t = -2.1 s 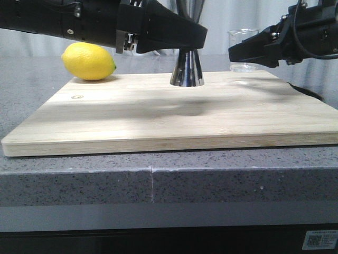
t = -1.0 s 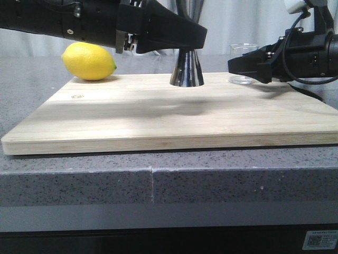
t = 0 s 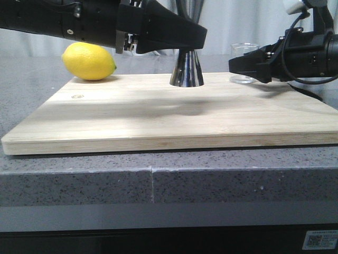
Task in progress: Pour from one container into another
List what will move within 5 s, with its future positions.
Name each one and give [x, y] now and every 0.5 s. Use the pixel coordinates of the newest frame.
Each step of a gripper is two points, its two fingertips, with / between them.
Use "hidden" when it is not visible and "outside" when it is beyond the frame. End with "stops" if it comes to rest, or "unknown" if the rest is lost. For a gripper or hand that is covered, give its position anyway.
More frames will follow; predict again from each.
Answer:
steel double-cone jigger: [188, 42] [188, 42] [188, 42] [188, 42] [188, 42] [188, 42] [188, 42] [187, 42] [185, 42] [152, 36] [140, 41]
robot's left gripper: [202, 35]/[206, 35] [202, 35]/[206, 35] [202, 35]/[206, 35] [202, 35]/[206, 35] [202, 35]/[206, 35] [202, 35]/[206, 35] [202, 35]/[206, 35] [202, 36]/[206, 35] [200, 37]/[203, 36] [161, 32]/[164, 33] [152, 53]/[155, 54]
robot's right gripper: [233, 69]/[245, 63] [234, 75]/[247, 69] [234, 76]/[248, 69] [236, 68]/[251, 62] [237, 70]/[251, 64] [239, 70]/[253, 64] [246, 67]/[260, 60] [267, 52]/[282, 45] outside outside outside

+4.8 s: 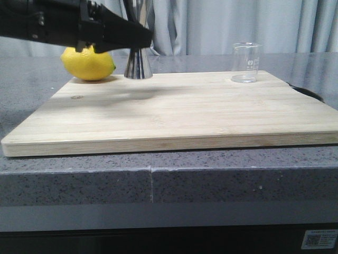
steel double-cone jigger: [138, 35] [142, 51] [136, 50] [133, 49] [134, 49] [134, 49] [134, 52] [134, 54] stops
robot's left gripper: [150, 35]/[153, 35] [153, 57]/[155, 58] [149, 56]/[152, 57] [145, 53]/[148, 54] [145, 53]/[148, 54] [145, 53]/[148, 54] [144, 55]/[147, 56] [145, 59]/[148, 60] stops

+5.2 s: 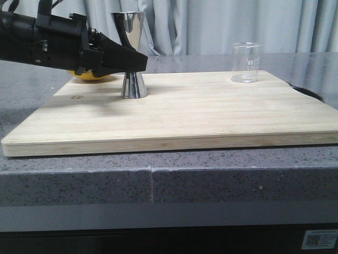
robot's left gripper: [144, 61]/[147, 62] [142, 61]/[149, 64] [142, 69]/[149, 71] [129, 63]/[136, 66] [97, 43]/[103, 44] outside outside outside outside outside outside

